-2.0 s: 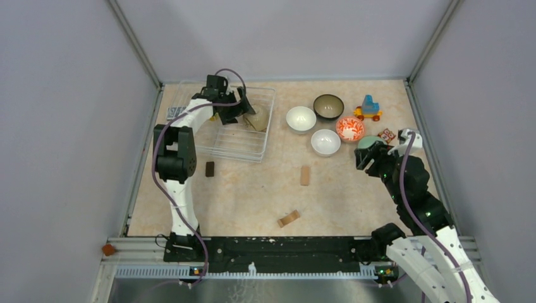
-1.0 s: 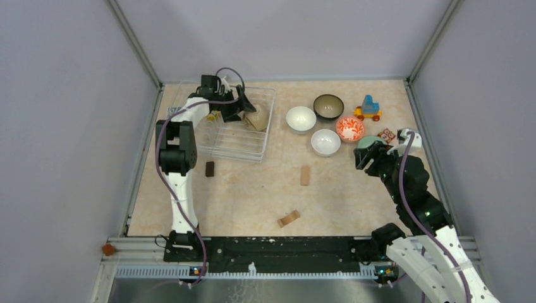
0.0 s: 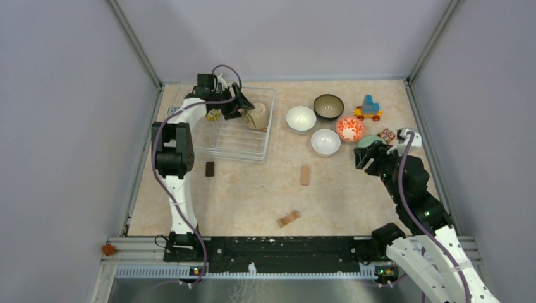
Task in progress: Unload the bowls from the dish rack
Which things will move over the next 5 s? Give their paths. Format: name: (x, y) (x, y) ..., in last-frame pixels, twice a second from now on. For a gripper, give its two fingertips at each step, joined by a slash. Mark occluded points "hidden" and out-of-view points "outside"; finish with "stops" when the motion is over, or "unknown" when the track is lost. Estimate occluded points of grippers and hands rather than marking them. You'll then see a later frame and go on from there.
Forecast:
cream bowl with patterned exterior: (257, 117) (255, 118) (248, 119) (245, 120) (250, 120) (255, 121) (255, 121) (255, 121) (255, 121) (252, 120) (249, 120)
robot's left gripper: (243, 115)/(254, 107) (241, 114)/(251, 107) (227, 107)/(243, 103) (234, 112)/(251, 115) (240, 117)/(261, 122) (248, 121)/(263, 123) (234, 118)/(247, 118) (233, 122)/(247, 119) (236, 126)/(246, 123) (240, 127)/(244, 126) (238, 126)/(238, 126)
robot's right gripper: (356, 148)/(372, 151) (356, 148)/(372, 150) (355, 149)/(371, 152) (354, 149)/(369, 152) (354, 149)/(369, 152) (355, 150)/(370, 152) (355, 150)/(370, 152) (355, 150)/(370, 152) (354, 151)/(370, 153) (346, 159)/(361, 161) (344, 160)/(358, 162)

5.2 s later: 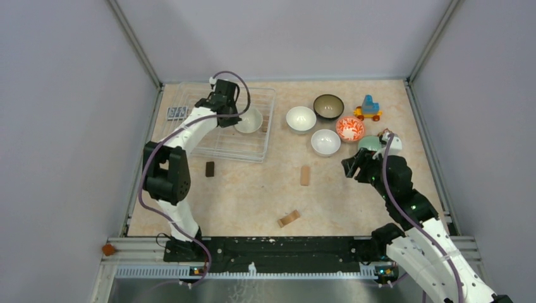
cream bowl with patterned exterior: (248, 120) (249, 108) (276, 118) (305, 142) (301, 149) (297, 152) (296, 149) (295, 146) stops
robot's left gripper: (234, 122)/(234, 122) (233, 108)/(233, 108) (267, 116)/(267, 116) (294, 134)/(294, 134) (291, 147)/(291, 147) (285, 147)/(285, 147) (285, 140)/(290, 141) (285, 130)/(302, 135) (247, 126)/(271, 128) (197, 153)/(221, 146) (209, 144)/(232, 143)
robot's right gripper: (344, 160)/(358, 162) (344, 160)/(359, 162) (347, 157)/(362, 159) (357, 154)/(373, 157) (356, 155)/(372, 159) (356, 155)/(371, 159) (353, 155)/(369, 158) (343, 161)/(360, 163) (342, 154)/(359, 156) (348, 150)/(366, 152) (350, 156)/(371, 154)

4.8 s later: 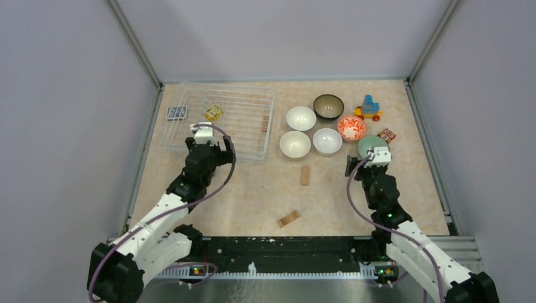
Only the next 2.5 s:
robot's left gripper: (208, 145)/(231, 144) (204, 146)/(228, 145) (197, 140)/(220, 138) (200, 132)/(223, 133) (192, 130)/(215, 129) (192, 130)/(215, 130)
robot's right gripper: (349, 155)/(370, 154) (356, 156)/(376, 155) (360, 145)/(383, 146) stops

